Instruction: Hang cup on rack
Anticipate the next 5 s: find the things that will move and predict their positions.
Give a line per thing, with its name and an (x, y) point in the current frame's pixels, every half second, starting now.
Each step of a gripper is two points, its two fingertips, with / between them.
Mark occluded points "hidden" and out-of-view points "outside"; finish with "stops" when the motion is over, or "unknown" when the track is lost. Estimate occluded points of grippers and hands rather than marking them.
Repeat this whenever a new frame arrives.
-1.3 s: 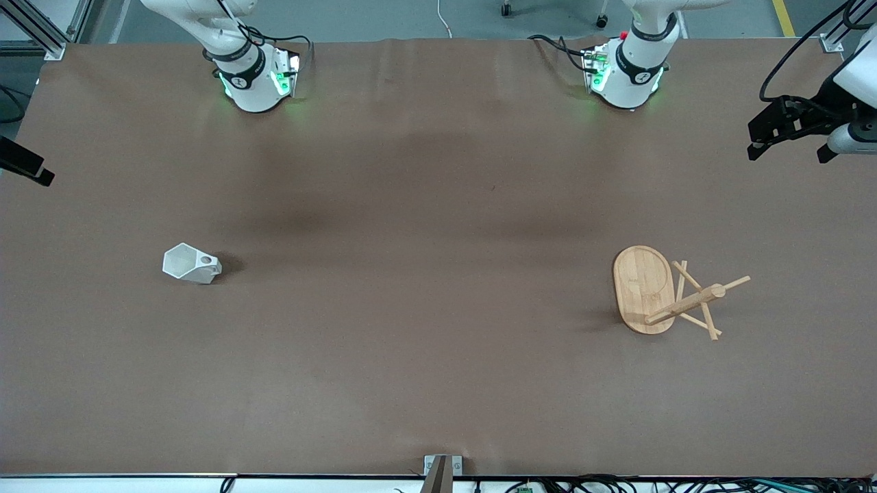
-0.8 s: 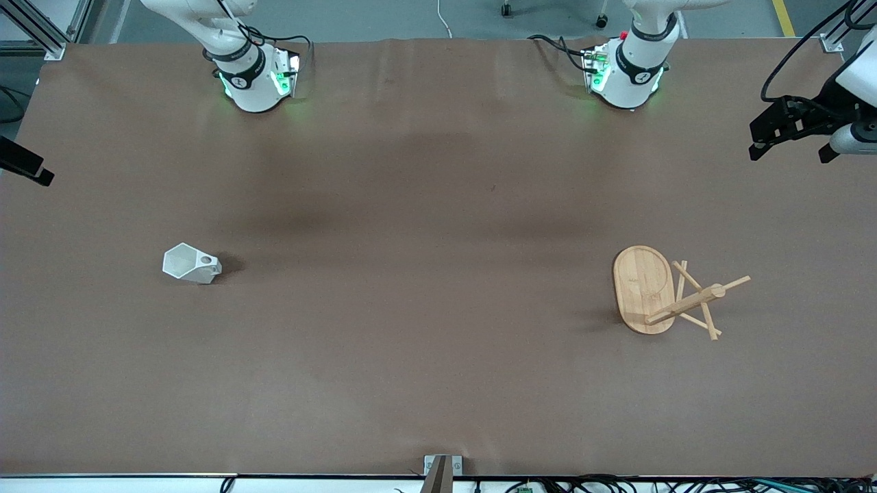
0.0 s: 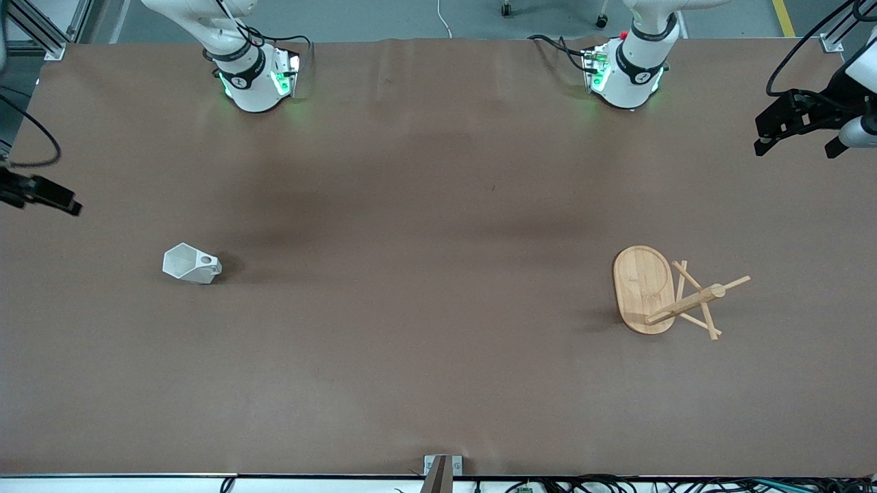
white faceted cup: (192, 263) (192, 263) (192, 263) (192, 263) (192, 263) (192, 263) (195, 263) (200, 262) (252, 255) (333, 231) (385, 202)
robot's left gripper: (760, 151)/(825, 152) (757, 153)/(822, 155) (752, 154)/(817, 156) (752, 154)/(817, 156) (752, 154)/(817, 156) (752, 154)/(817, 156) (748, 154)/(813, 157) (748, 153)/(813, 156) (723, 149)/(785, 156) (637, 123)/(688, 150) (496, 104)/(531, 148)
robot's right gripper: (28, 204)/(78, 211) (101, 243)/(142, 248) (138, 265)/(175, 268) (143, 264)/(179, 266) (155, 265)/(189, 265) (162, 266)/(186, 266) (175, 267)/(177, 267) (167, 265)/(169, 265) (235, 263)/(236, 262) (328, 238)/(329, 238) (380, 206)/(381, 206)

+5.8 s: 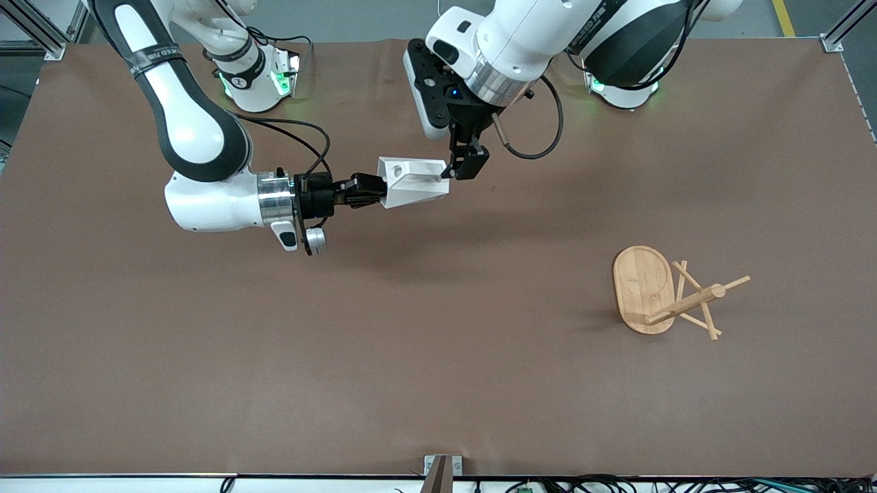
white faceted cup: (414, 181) (414, 181) (414, 181) (416, 177) (419, 173) (418, 174) (421, 178) (433, 193) (469, 220) (518, 230) (563, 238)
robot's left gripper: (430, 127)/(445, 176) (426, 146)/(438, 194) (431, 145)/(439, 193) (432, 151)/(439, 199) (432, 152)/(438, 197) (431, 156)/(437, 192) (433, 159)/(439, 195) (444, 170)/(451, 206) (480, 200)/(498, 236) (514, 201)/(543, 231) (559, 207)/(590, 230)
robot's right gripper: (406, 187)/(406, 187) (407, 186)/(407, 186) (407, 186)/(407, 186) (413, 181)/(413, 180) (418, 177)/(418, 176) (417, 179)/(417, 178) (394, 185)/(402, 174) (271, 204)/(299, 198) (105, 218)/(151, 225) outside/(36, 184) outside/(28, 189)

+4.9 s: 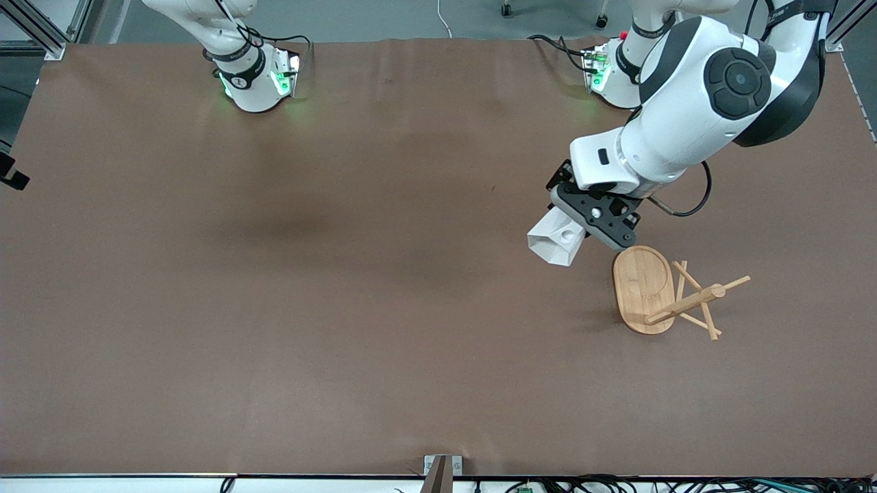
white faceted cup: (556, 237) (585, 243) (614, 249) (629, 257) (640, 265) (651, 270) (662, 276) (665, 284) (671, 301) (670, 293) (670, 293)
robot's left gripper: (552, 207)/(583, 232) (595, 215)/(627, 233) (609, 226)/(639, 243) (623, 232)/(653, 249) (632, 240)/(662, 258) (639, 245)/(668, 263) (652, 250)/(682, 267) (655, 258)/(685, 275) (658, 256)/(699, 273) (690, 212)/(741, 222) (754, 180)/(820, 188)

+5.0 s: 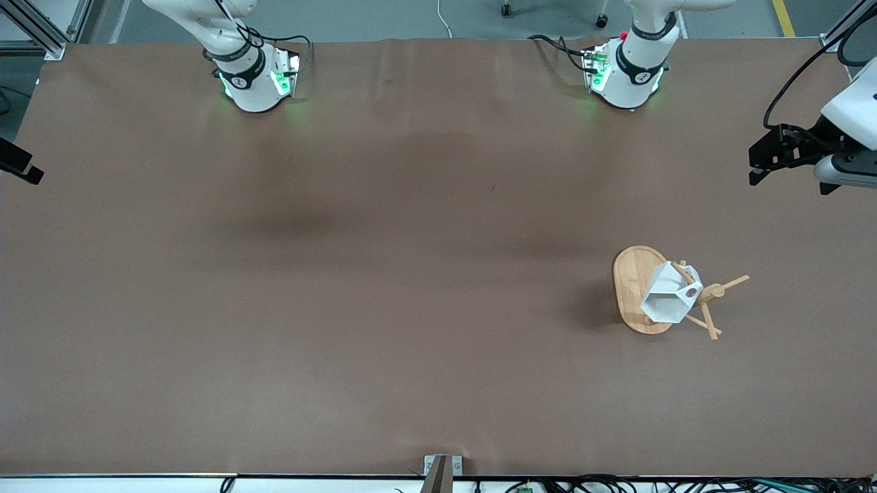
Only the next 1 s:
robot's left gripper: (754, 180)/(819, 188) (739, 164)/(802, 171) (731, 148)/(794, 154)

